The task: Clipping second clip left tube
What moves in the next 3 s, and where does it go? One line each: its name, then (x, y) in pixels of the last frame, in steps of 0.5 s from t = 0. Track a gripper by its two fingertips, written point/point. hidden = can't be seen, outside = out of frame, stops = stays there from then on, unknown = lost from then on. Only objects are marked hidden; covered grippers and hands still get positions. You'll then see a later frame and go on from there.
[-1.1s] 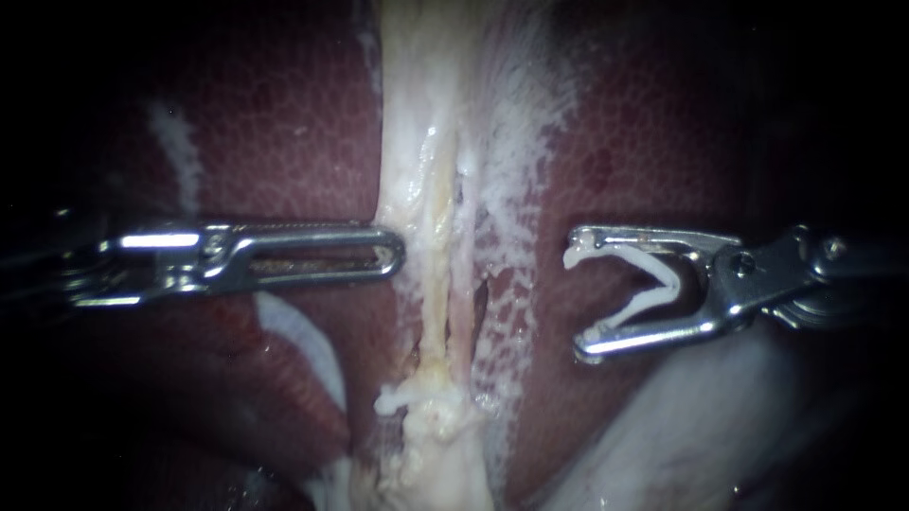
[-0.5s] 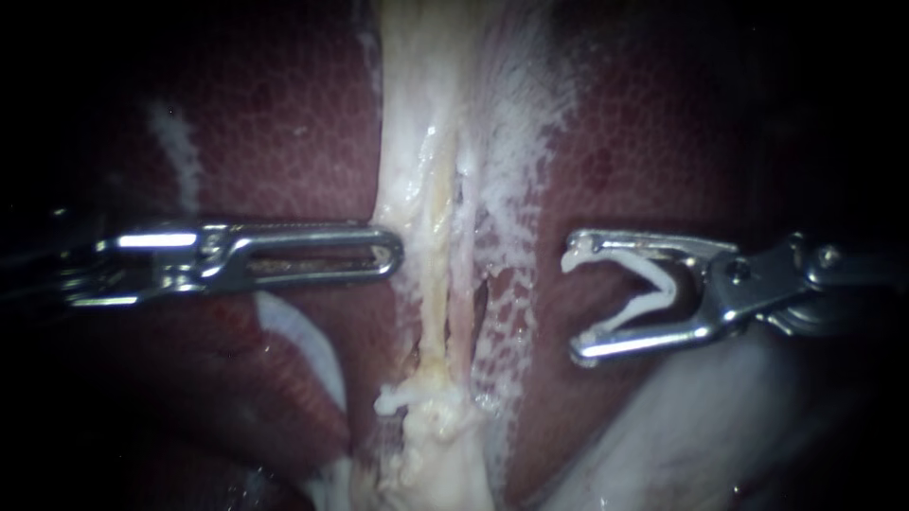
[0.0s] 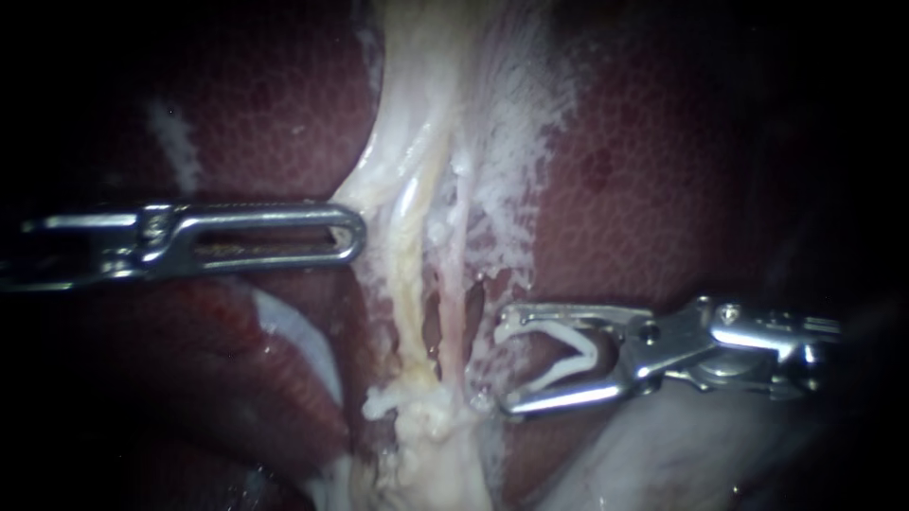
white surgical clip: (545, 355) (480, 374) (429, 384) (404, 393) (388, 396) (376, 395) (368, 396)
right gripper: (501, 314)/(504, 409) (444, 334)/(438, 422) (399, 345)/(386, 432) (364, 358)/(357, 444) (344, 364)/(344, 446) (333, 367)/(334, 437) (322, 375)/(325, 429)

